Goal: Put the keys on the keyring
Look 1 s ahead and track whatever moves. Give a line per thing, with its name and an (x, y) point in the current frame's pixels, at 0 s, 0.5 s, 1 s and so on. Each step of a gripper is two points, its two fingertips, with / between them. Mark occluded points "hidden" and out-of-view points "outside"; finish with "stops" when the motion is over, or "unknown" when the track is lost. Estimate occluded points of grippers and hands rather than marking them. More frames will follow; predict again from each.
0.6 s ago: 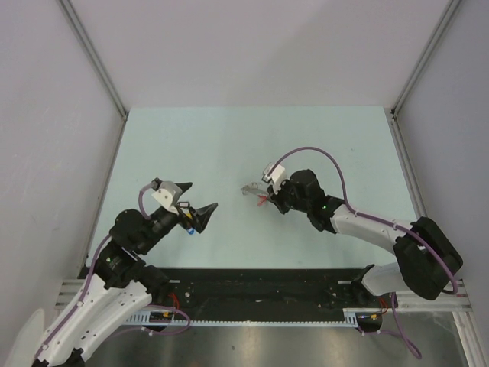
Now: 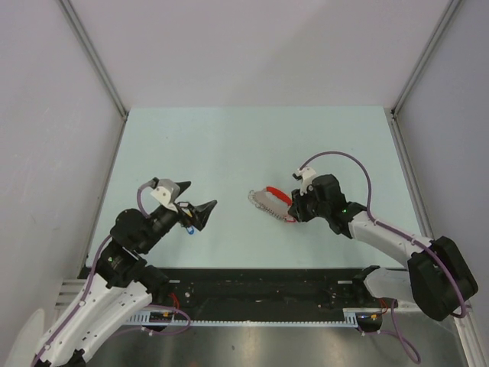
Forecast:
robot's left gripper: (192, 182)/(215, 199) (180, 180)/(205, 187) (154, 180)/(182, 181)
robot's right gripper: (288, 212)/(293, 210) (308, 191)/(333, 189) (345, 184)/(374, 189)

